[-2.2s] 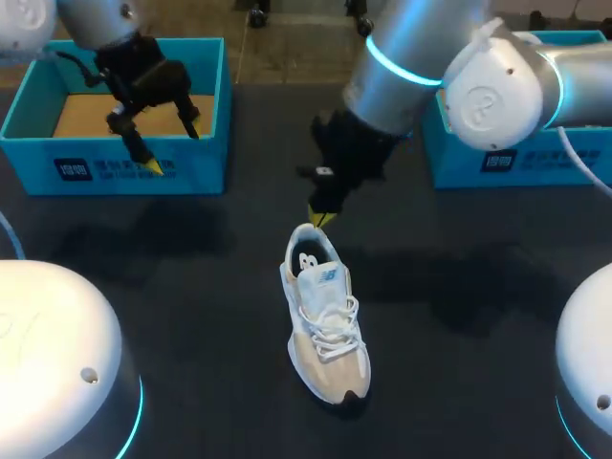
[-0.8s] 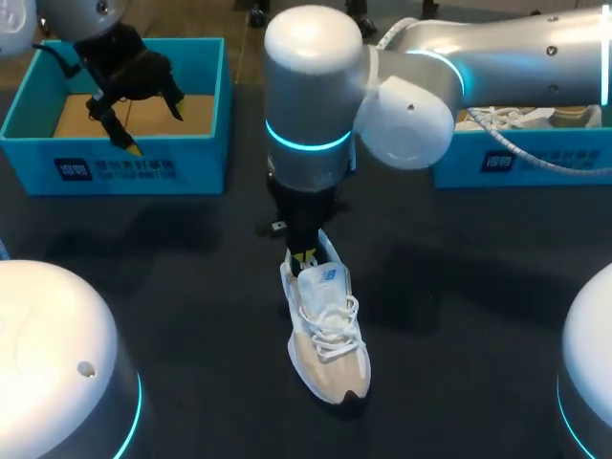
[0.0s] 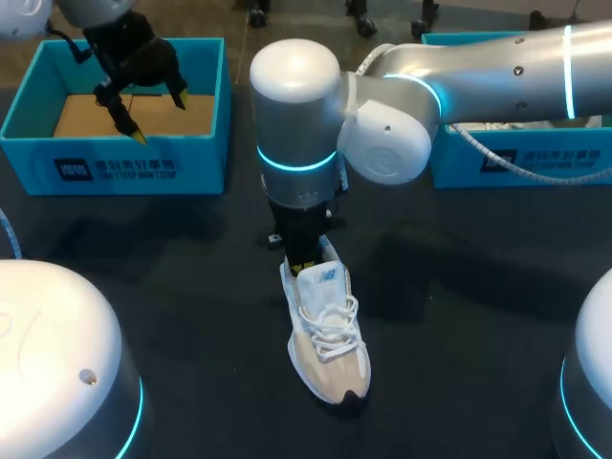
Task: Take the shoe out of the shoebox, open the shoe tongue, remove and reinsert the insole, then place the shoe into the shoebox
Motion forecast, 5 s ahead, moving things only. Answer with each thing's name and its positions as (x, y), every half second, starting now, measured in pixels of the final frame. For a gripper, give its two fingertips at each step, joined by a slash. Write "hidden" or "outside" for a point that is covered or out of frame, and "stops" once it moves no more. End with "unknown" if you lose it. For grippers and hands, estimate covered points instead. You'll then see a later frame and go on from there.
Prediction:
robot's right gripper: (301, 271)/(301, 271) (308, 266)/(308, 266) (310, 280)/(310, 280) (303, 283)/(303, 283) (308, 284)/(308, 284) (317, 272)/(317, 272) (307, 281)/(332, 277) (286, 288)/(337, 278) (282, 296)/(335, 285) (288, 293)/(339, 278) (291, 298)/(342, 280)

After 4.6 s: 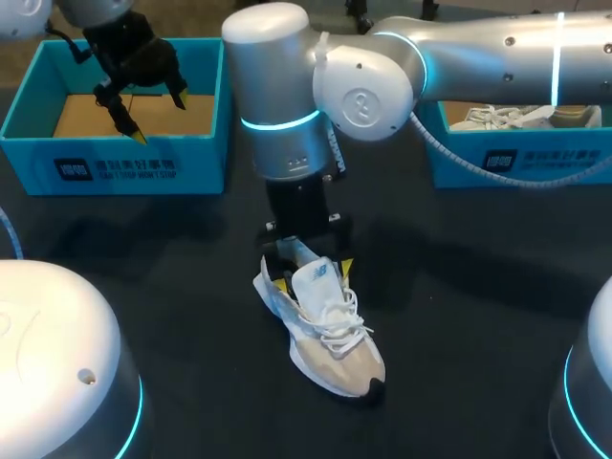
robot's right gripper: (288, 292)/(339, 277) (292, 299)/(343, 281) (301, 311)/(351, 290) (318, 322)/(347, 304) (323, 305)/(340, 290) (312, 289)/(329, 275) (300, 292)/(319, 279) (306, 291)/(324, 277) (306, 256)/(319, 224) (313, 262)/(305, 218) (304, 250)/(286, 209)

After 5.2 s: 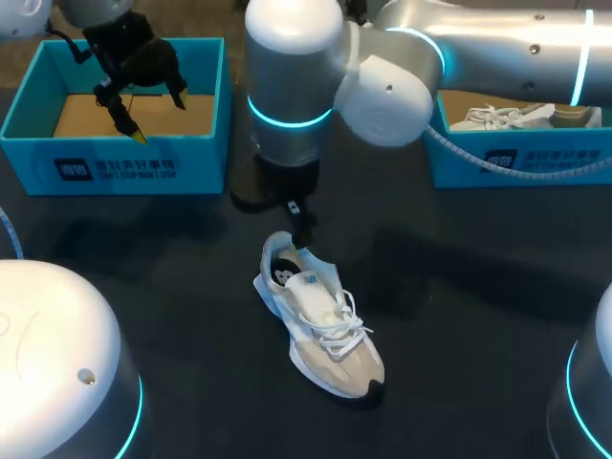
white and beige sneaker: (320, 318) (320, 318) (320, 318) (322, 314) (350, 291) (385, 263) (418, 240) (460, 212) (528, 148) (547, 125) (564, 102)
robot's left gripper: (180, 110)/(145, 142) (180, 110)/(145, 142) (180, 110)/(145, 142) (180, 110)/(145, 142) (179, 110)/(145, 142) (180, 110)/(145, 142) (180, 110)/(145, 142) (179, 110)/(145, 142) (179, 110)/(145, 142) (180, 110)/(145, 142) (155, 86)/(136, 120)
robot's right gripper: (299, 248)/(277, 209) (292, 254)/(266, 218) (290, 265)/(265, 231) (278, 261)/(267, 245) (279, 254)/(276, 249) (321, 212)/(317, 207) (351, 188)/(347, 182) (400, 153)/(396, 147) (470, 88)/(465, 82) (478, 81)/(474, 76) (511, 52)/(507, 46)

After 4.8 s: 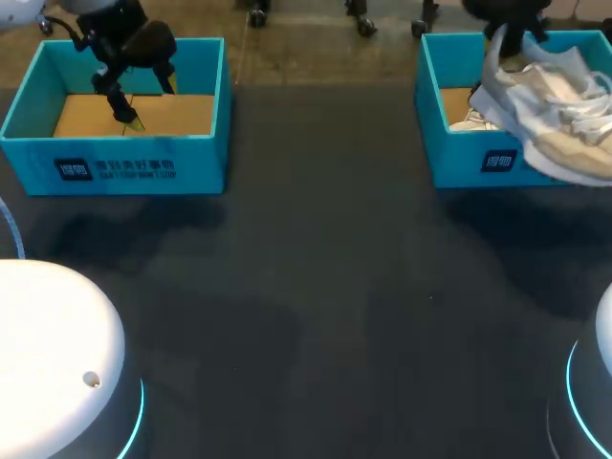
white and beige sneaker: (558, 111) (572, 89) (586, 68) (600, 46) (600, 33) (600, 28) (599, 25) (598, 21) (577, 24) (566, 12) (545, 26)
robot's left gripper: (168, 95)/(142, 129) (131, 79)/(125, 111) (114, 79)/(133, 106) (98, 75)/(135, 89) (64, 83)/(111, 79) (50, 91)/(97, 72) stops
robot's right gripper: (496, 65)/(492, 59) (528, 34)/(524, 29) (544, 19)/(541, 14) (564, 14)/(561, 9) (567, 5)/(563, 1) (570, 1)/outside (597, 5)/(597, 1) outside outside outside outside

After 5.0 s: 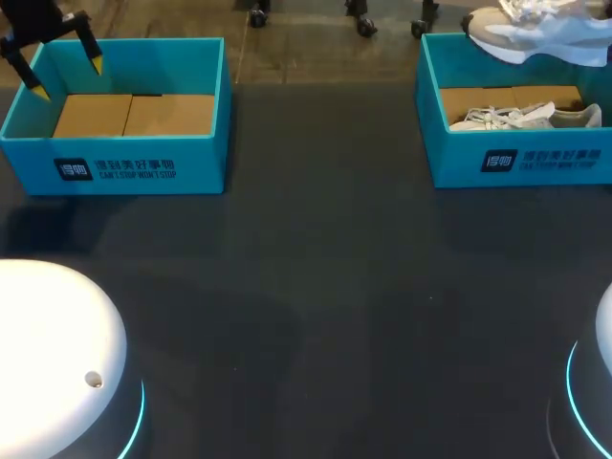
white and beige sneaker: (545, 26) (539, 36) (535, 44) (531, 52) (527, 59) (526, 67) (518, 77) (515, 82) (513, 83) stops
robot's right gripper: outside outside (605, 51)/(610, 50) (594, 56)/(600, 55) (596, 64)/(602, 63) (594, 71)/(600, 71) (587, 83)/(593, 82) (581, 86)/(587, 86) (576, 92)/(582, 91) (575, 95)/(581, 94) (570, 93)/(583, 92)

